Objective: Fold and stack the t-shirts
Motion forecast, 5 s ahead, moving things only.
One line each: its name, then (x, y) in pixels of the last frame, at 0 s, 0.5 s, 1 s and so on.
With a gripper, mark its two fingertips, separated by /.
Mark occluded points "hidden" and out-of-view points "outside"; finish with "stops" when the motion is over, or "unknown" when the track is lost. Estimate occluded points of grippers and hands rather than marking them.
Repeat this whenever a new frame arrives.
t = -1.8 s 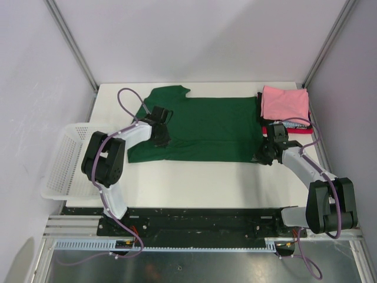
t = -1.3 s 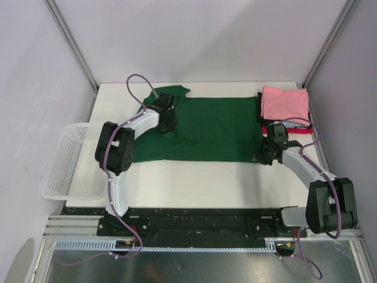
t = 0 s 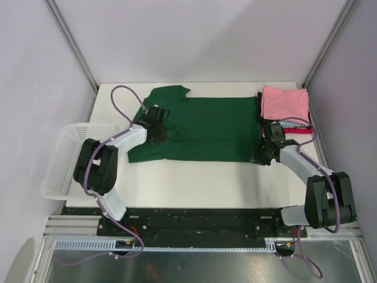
robot's left gripper: (164, 140)/(164, 140) (169, 131)/(169, 131) (175, 123)/(183, 121) (171, 115)/(173, 114) (181, 129)/(181, 129) (181, 129)/(186, 128) (159, 142)/(167, 139) (149, 156)/(156, 152) (137, 159)/(145, 153) (131, 160)/(138, 155) (131, 164)/(138, 159)
robot's right gripper: (251, 160)/(252, 161) (251, 161)/(252, 161) (251, 161)/(253, 161) (252, 160)/(253, 161) (252, 160)/(253, 160) (255, 160)/(256, 161) (266, 158)/(271, 162) (265, 159)/(270, 163) (267, 161)/(268, 161) stops

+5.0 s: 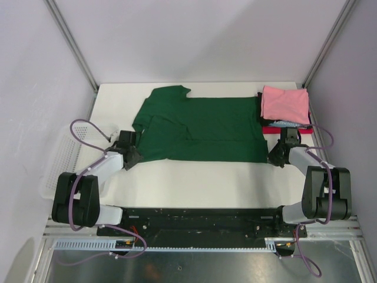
dark green t-shirt: (197, 127) (197, 128) (198, 131) (197, 144) (197, 150) (196, 152) stops
robot's left gripper: (131, 164)/(138, 159) (132, 161)/(136, 157) (132, 158)/(132, 158) (125, 173)/(125, 173) (123, 186)/(127, 181) (124, 155)/(137, 145) (148, 113)/(159, 109) (150, 108)/(159, 104) (154, 108)/(161, 105) (158, 109)/(158, 109) (157, 107)/(157, 107)
robot's right gripper: (269, 161)/(269, 161) (269, 161)/(269, 161) (270, 165)/(270, 165) (274, 177)/(274, 177) (271, 188)/(271, 188) (265, 167)/(272, 173) (248, 138)/(255, 142) (243, 127)/(250, 130) (244, 124)/(250, 127) (246, 118)/(253, 120) (251, 122)/(257, 124)

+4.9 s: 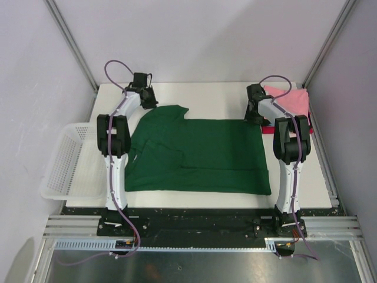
dark green t-shirt: (196, 153) (196, 153) (196, 153) (196, 154) (196, 157) (196, 165) (197, 167) stops
robot's left gripper: (157, 107)/(157, 107) (157, 108)/(157, 108) (157, 108)/(157, 108) (156, 104)/(156, 104) (151, 113)/(151, 113) (144, 143)/(144, 143) (143, 144)/(143, 144) (142, 152)/(142, 152) (142, 158)/(142, 158) (143, 167)/(143, 167) (143, 165)/(143, 165)
robot's right gripper: (250, 123)/(256, 124) (253, 118)/(259, 119) (254, 118)/(257, 119) (256, 121)/(256, 121) (263, 127)/(263, 127) (266, 151)/(266, 151) (265, 156)/(265, 156) (266, 159)/(266, 159) (266, 161)/(267, 162) (267, 163)/(271, 166) (262, 163)/(266, 166)

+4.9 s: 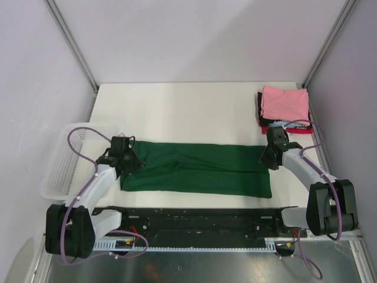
robot's left gripper: (143, 166)/(143, 166) (144, 172)/(144, 172) (139, 161)/(148, 155) (147, 156)/(154, 153) (152, 156)/(152, 156) (152, 165)/(152, 165) (156, 169)/(156, 169) (159, 172)/(159, 172) (158, 172)/(158, 172) (158, 172)/(158, 172) (152, 171)/(158, 169)
robot's right gripper: (262, 163)/(267, 166) (260, 166)/(264, 169) (257, 162)/(260, 165) (231, 156)/(236, 157) (207, 154)/(211, 154) (193, 159)/(197, 159) (189, 169)/(193, 168) (189, 164)/(193, 163) (173, 159)/(178, 157) (178, 163)/(179, 162) (184, 168)/(184, 168)

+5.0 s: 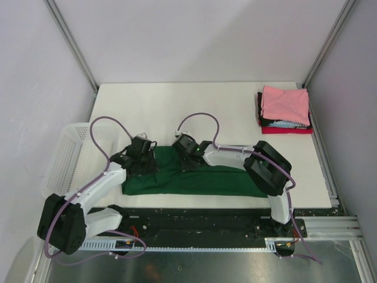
robot's left gripper: (151, 171)/(158, 168) (147, 174)/(152, 172) (146, 175)/(151, 173) (146, 176)/(151, 173) (148, 172)/(155, 169) (152, 172)/(159, 171) (159, 173)/(164, 172) (161, 171)/(161, 171) (160, 182)/(160, 182) (158, 184)/(158, 184) (154, 175)/(158, 174)
robot's right gripper: (184, 168)/(184, 168) (181, 165)/(184, 164) (170, 159)/(174, 157) (173, 162)/(173, 161) (180, 161)/(180, 161) (187, 172)/(187, 172) (186, 172)/(186, 172) (187, 170)/(187, 170) (185, 168)/(186, 168) (178, 163)/(182, 162) (178, 166)/(182, 165)

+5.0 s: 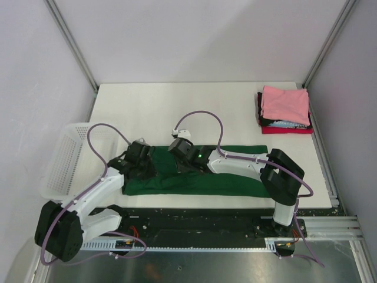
robot's left gripper: (154, 175)/(157, 174) (152, 176)/(158, 174) (155, 173)/(160, 171) (157, 169)/(157, 169) (147, 176)/(147, 176) (147, 177)/(147, 177) (147, 178)/(147, 178) (143, 166)/(147, 164) (145, 185)/(153, 176) (140, 188)/(146, 177) (140, 180)/(147, 170)
robot's right gripper: (178, 166)/(182, 165) (178, 167)/(182, 165) (179, 167)/(183, 166) (179, 168)/(183, 167) (180, 170)/(184, 169) (182, 175)/(185, 174) (186, 173)/(189, 172) (187, 167)/(190, 166) (195, 158)/(198, 157) (208, 160)/(212, 160) (214, 159)/(217, 158)

